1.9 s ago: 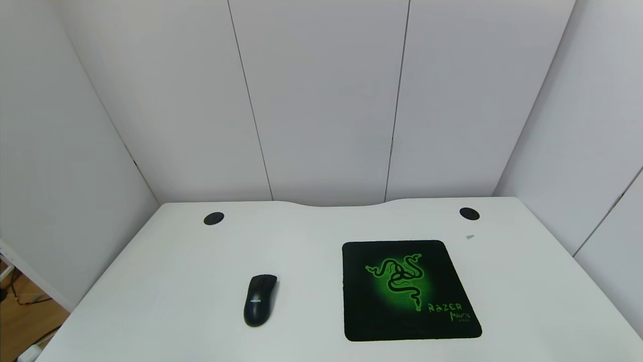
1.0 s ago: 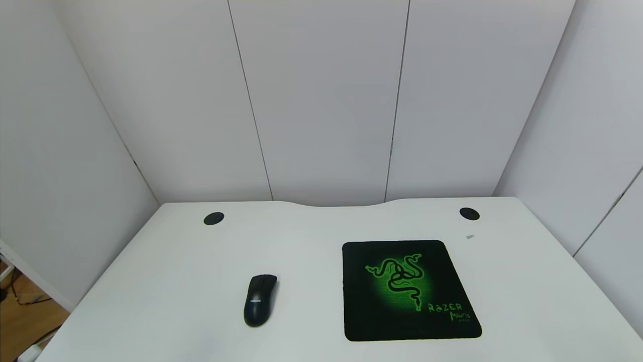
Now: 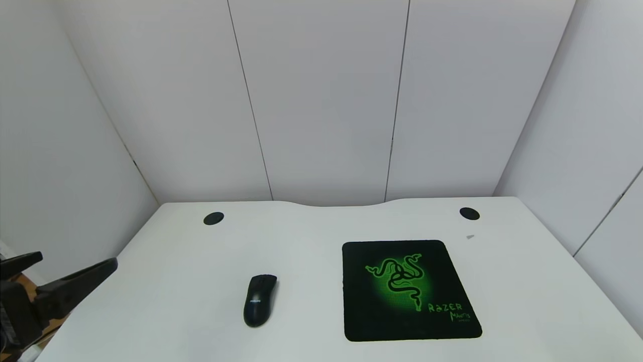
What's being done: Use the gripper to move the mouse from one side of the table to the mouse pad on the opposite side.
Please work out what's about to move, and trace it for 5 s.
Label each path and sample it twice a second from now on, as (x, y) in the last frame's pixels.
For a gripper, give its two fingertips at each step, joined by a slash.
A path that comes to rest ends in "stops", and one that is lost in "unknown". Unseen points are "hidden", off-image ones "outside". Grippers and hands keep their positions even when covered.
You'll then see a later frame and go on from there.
robot's left gripper: (31, 254)/(108, 256) (82, 253)/(150, 251) (119, 265)/(182, 258) (150, 270)/(209, 266) (195, 272)/(248, 267) (212, 276)/(260, 273) (224, 285)/(270, 282) (230, 291)/(275, 287) (234, 295)/(272, 291) (242, 295)/(264, 293) (240, 290)/(263, 288)

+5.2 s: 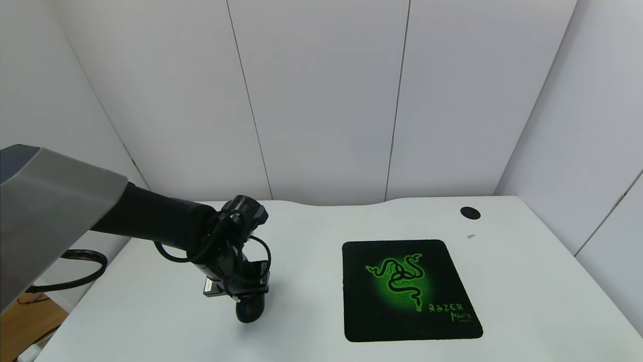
black computer mouse: (252, 295) (259, 283) (281, 275) (305, 267) (329, 268) (353, 276) (367, 284) (374, 288) (379, 288) stops
robot's left gripper: (236, 289)/(260, 287) (242, 278)/(266, 274) (259, 269)/(284, 266) (286, 260)/(311, 256) (320, 260)/(344, 256) (347, 267)/(370, 262) (352, 279)/(375, 275) (361, 280)/(383, 277) (368, 281)/(390, 278) stops

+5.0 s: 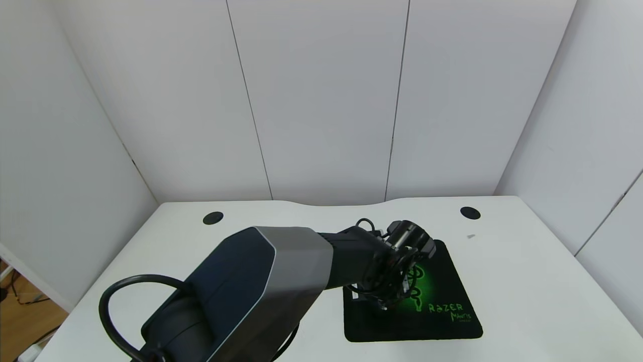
robot's left gripper: (366, 284)/(387, 282) (365, 283)/(386, 281) (361, 286)/(388, 283) (359, 285)/(395, 282) (352, 265)/(393, 264) (323, 245)/(368, 244) (284, 221)/(331, 214) (215, 215)/(268, 205) (147, 196)/(206, 183) (67, 195)/(139, 182) outside/(42, 213)

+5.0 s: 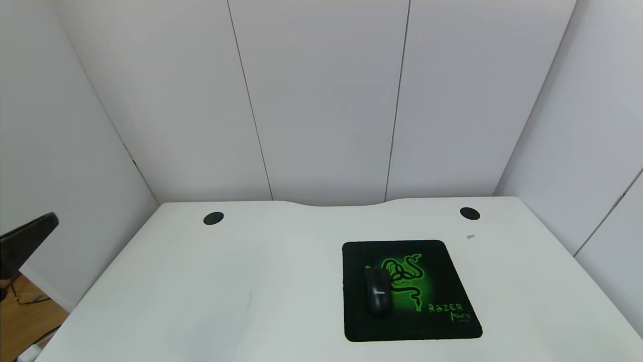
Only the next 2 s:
robot's left gripper: outside/(42, 213) outside outside outside outside

